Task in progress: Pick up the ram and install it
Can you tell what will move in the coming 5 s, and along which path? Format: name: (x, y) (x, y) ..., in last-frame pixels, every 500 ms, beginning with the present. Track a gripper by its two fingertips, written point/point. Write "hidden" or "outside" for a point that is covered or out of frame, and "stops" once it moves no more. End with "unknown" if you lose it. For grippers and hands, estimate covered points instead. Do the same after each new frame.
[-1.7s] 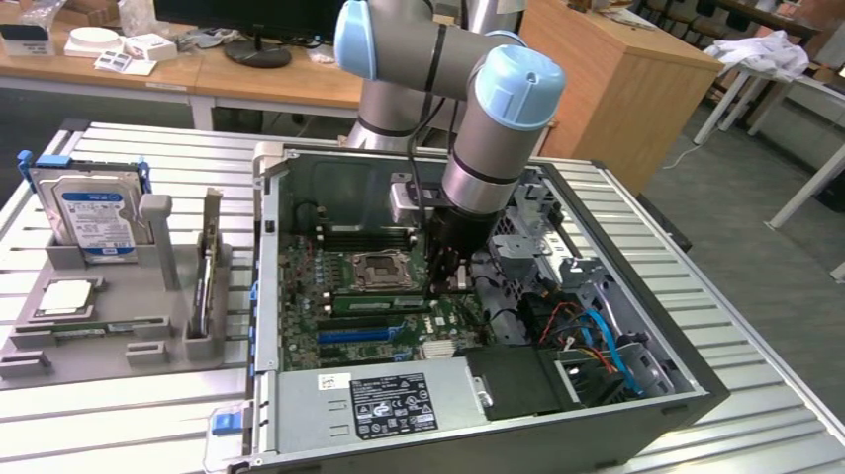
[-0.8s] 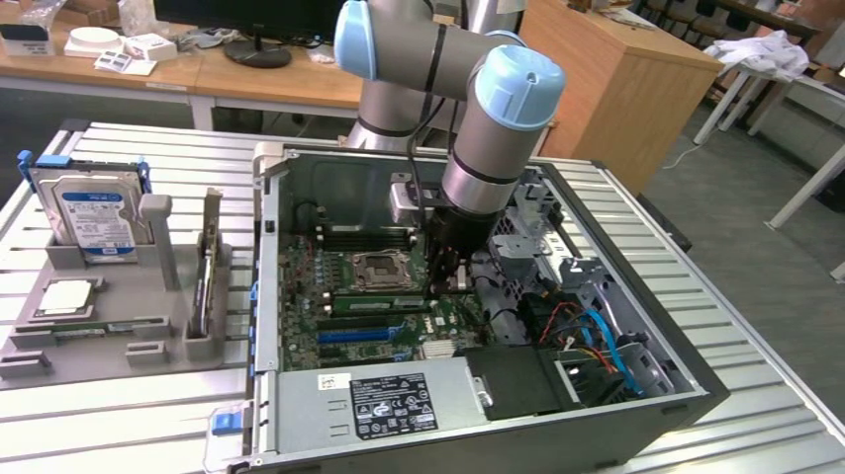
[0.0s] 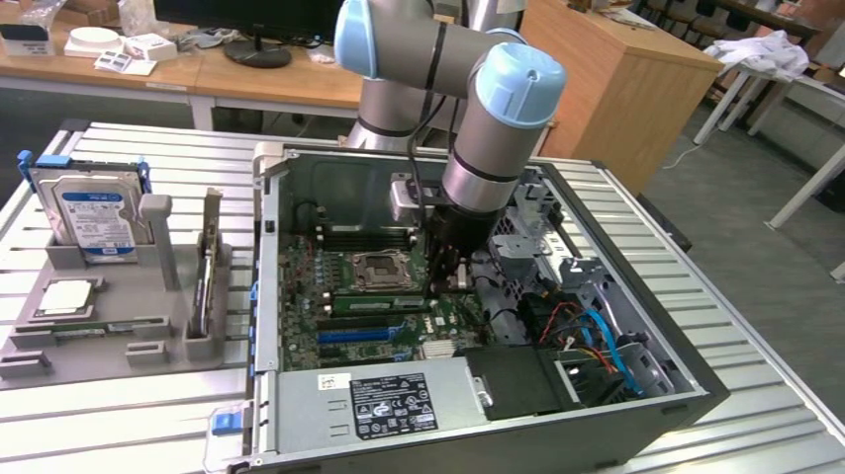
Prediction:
black robot gripper: (432, 296)/(430, 291) (433, 293)/(431, 288) (434, 289)/(433, 284) (435, 286)/(434, 281) (435, 283)/(434, 278) (432, 282)/(430, 277) (428, 282)/(427, 277) (418, 282)/(417, 277) (405, 283)/(405, 277) (394, 283)/(394, 278) (387, 284)/(387, 278)

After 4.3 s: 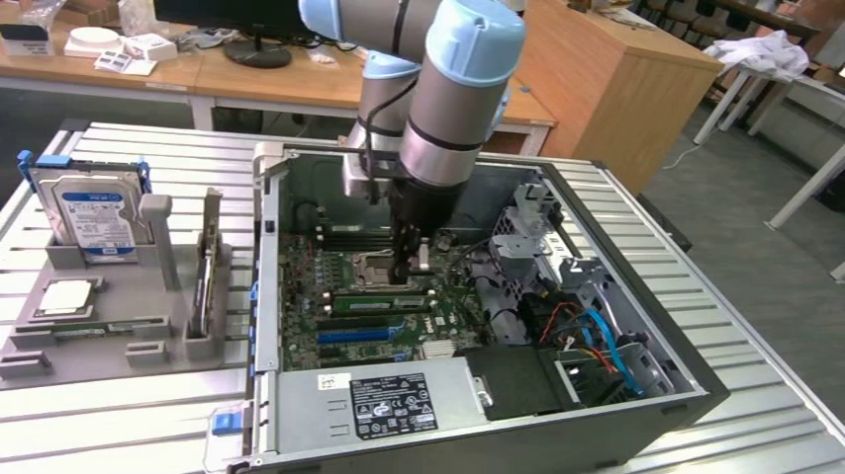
black robot gripper: (397, 283)/(397, 278) (390, 283)/(390, 278) (383, 284)/(383, 279) (375, 284)/(375, 279) (374, 285)/(374, 280) (373, 286)/(373, 281) (372, 288)/(372, 283) (372, 291)/(372, 286) stops

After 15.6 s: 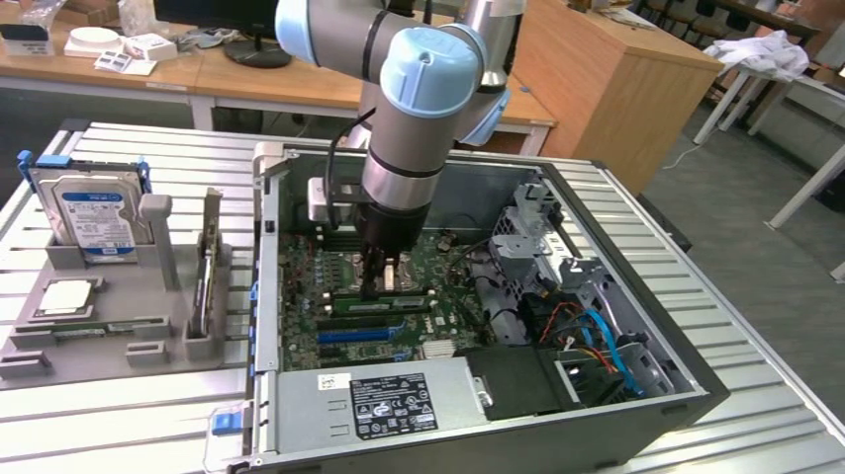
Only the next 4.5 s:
black robot gripper: (370, 302)/(370, 296) (370, 302)/(370, 296) (370, 302)/(370, 296) (370, 300)/(370, 295) (370, 297)/(370, 292) (372, 289)/(372, 283) (374, 280)/(374, 275) (376, 271)/(376, 265) (380, 257)/(380, 252) (383, 245)/(383, 240)

